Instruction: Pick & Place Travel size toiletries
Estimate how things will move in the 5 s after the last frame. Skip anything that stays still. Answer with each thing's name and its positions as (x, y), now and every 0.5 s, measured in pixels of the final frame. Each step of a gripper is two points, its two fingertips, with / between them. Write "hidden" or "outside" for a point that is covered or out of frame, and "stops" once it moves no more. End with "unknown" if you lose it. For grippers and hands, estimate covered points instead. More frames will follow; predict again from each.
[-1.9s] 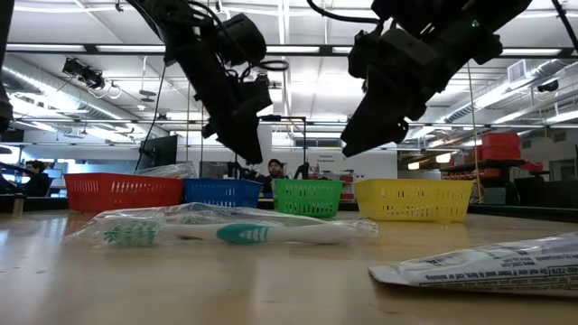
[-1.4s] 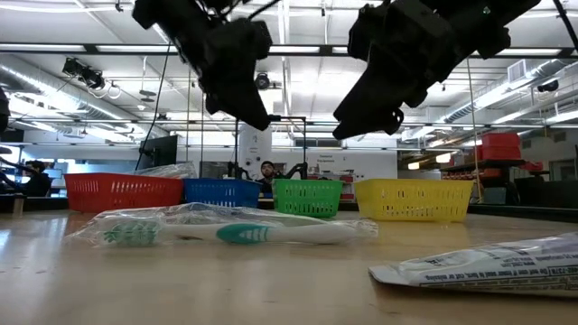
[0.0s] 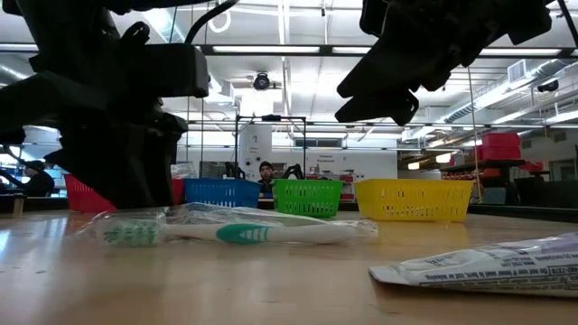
bag of cotton swabs: (187, 217) (187, 217) (187, 217) (231, 197) (275, 176) (288, 171) (292, 171) (315, 167) (384, 148) hidden hidden
robot's left gripper: (168, 217)/(150, 227) (197, 210)/(188, 215) (188, 225)/(175, 230) (205, 230)/(201, 232) (283, 180)/(283, 179) (295, 171)/(296, 169) (295, 171)/(296, 169) (296, 171)/(298, 168) (295, 172)/(299, 168) (296, 171)/(299, 168) (283, 181)/(284, 177)
robot's right gripper: (341, 94)/(339, 118) (341, 94)/(338, 116) (341, 93)/(338, 117) (315, 109)/(310, 125) (305, 161)/(301, 170) (306, 163)/(302, 171) (305, 166)/(303, 169) (320, 187)/(318, 188) (397, 124)/(397, 125) (419, 172)/(421, 172) (416, 183)/(419, 182)

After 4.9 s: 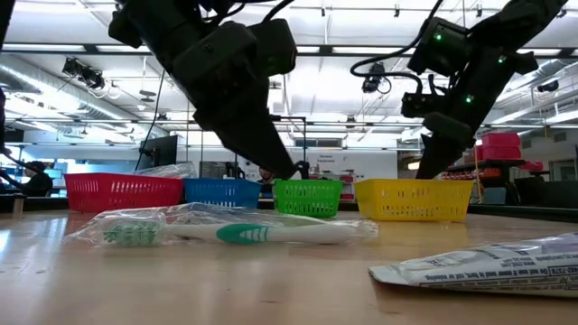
wrapped green and white toothbrush: (226, 228) (226, 228) (226, 228) (170, 229) (181, 228) (182, 225) (179, 203) (173, 109) (153, 98) (145, 142) (146, 151)
robot's left gripper: (290, 176)/(293, 172) (271, 184)/(266, 177) (223, 204)/(207, 197) (163, 223)/(138, 224) (179, 224)/(166, 224) (150, 237)/(133, 241) (149, 226)/(146, 227) (161, 111)/(161, 112) (147, 104)/(149, 104) (140, 147)/(142, 147) (141, 154)/(143, 153)
robot's right gripper: (417, 184)/(420, 183) (377, 149)/(382, 153) (369, 107)/(367, 121) (375, 119)/(372, 130) (365, 108)/(361, 118) (365, 108)/(362, 119) (364, 107)/(363, 120) (363, 105)/(362, 118) (362, 103)/(361, 116) (358, 95)/(357, 109) (358, 96)/(357, 110)

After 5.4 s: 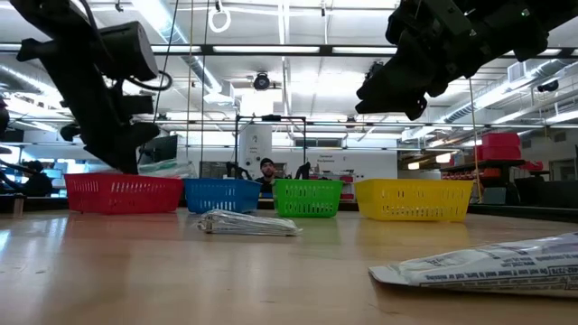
white toothpaste tube: (501, 267) (501, 267) (501, 267) (501, 267) (501, 267) (501, 267) (501, 267) (497, 256) (493, 269) (473, 278) (397, 214)
robot's left gripper: (132, 175)/(136, 176) (130, 179)/(140, 181) (171, 131)/(180, 131) (205, 106)/(207, 101) (226, 98)/(225, 90) (245, 115)/(243, 107) (247, 114)/(245, 107) (250, 110)/(250, 101) stops
robot's right gripper: (358, 96)/(357, 109) (358, 96)/(357, 110) (359, 95)/(359, 110) (377, 95)/(372, 114) (379, 98)/(374, 117) (401, 93)/(385, 120) outside/(510, 121) outside/(519, 164) outside/(508, 263) outside/(496, 271) (509, 259)/(473, 250)

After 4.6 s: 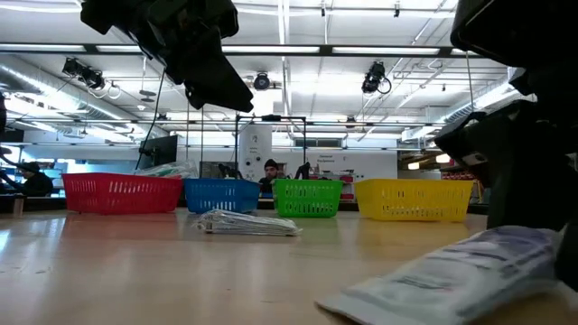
white toothpaste tube: (466, 276) (379, 199) (309, 148) (281, 150) (261, 108) (256, 99) (255, 103) (246, 116) (232, 135) hidden hidden
robot's left gripper: (252, 108)/(252, 99) (251, 109)/(252, 97) (249, 93)/(245, 81) (252, 94)/(244, 90) (242, 108)/(235, 110) (241, 108)/(238, 109) (241, 109)/(239, 109) (239, 110)/(239, 110) (224, 136)/(225, 136) (209, 165)/(210, 165) (213, 167)/(214, 167)
robot's right gripper: outside/(500, 272) (462, 219)/(439, 215) (348, 153)/(350, 154) (313, 162)/(319, 166) (281, 99)/(286, 108) (278, 94)/(283, 104) (278, 103)/(289, 121) (277, 102)/(290, 124) (372, 167)/(385, 174) (341, 143)/(352, 151) (298, 115)/(306, 124)

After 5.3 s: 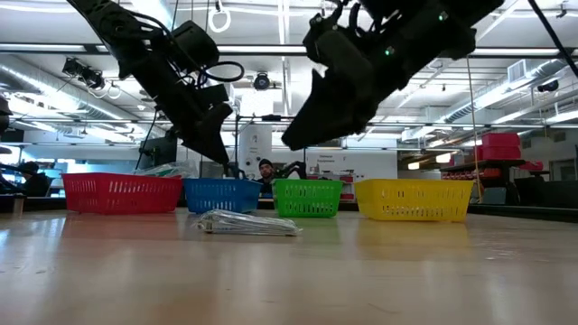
bag of cotton swabs: (246, 223) (246, 223) (246, 223) (272, 197) (304, 164) (342, 143) (397, 169) hidden hidden hidden hidden
robot's left gripper: (223, 162)/(227, 162) (228, 156)/(235, 156) (227, 157)/(234, 157) (227, 157)/(234, 157) (227, 157)/(233, 157) (225, 156)/(231, 156) (228, 158)/(235, 156) (228, 157)/(235, 156) (238, 139)/(244, 136) (211, 47)/(213, 39) (173, 26)/(172, 19)
robot's right gripper: (286, 139)/(292, 144) (269, 192)/(271, 191) (242, 213)/(240, 219) (243, 234)/(238, 226) (252, 221)/(252, 219) (346, 130)/(345, 129) (403, 160)/(403, 159) (401, 182)/(401, 180) (379, 165)/(381, 163) (372, 124)/(374, 124) (421, 41)/(421, 46)

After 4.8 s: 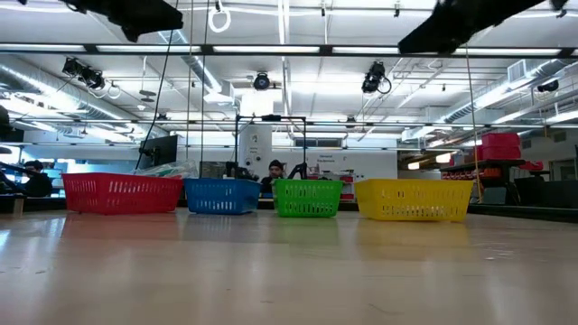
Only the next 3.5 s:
robot's left gripper: (186, 26)/(186, 18) (168, 49)/(166, 43) (157, 41)/(151, 34) (155, 47)/(150, 40) (159, 65)/(153, 58) (159, 80)/(153, 72) stops
robot's right gripper: (394, 52)/(395, 56) (438, 64)/(437, 70) (457, 63)/(455, 71) (445, 90)/(443, 96) (443, 95)/(442, 101) stops

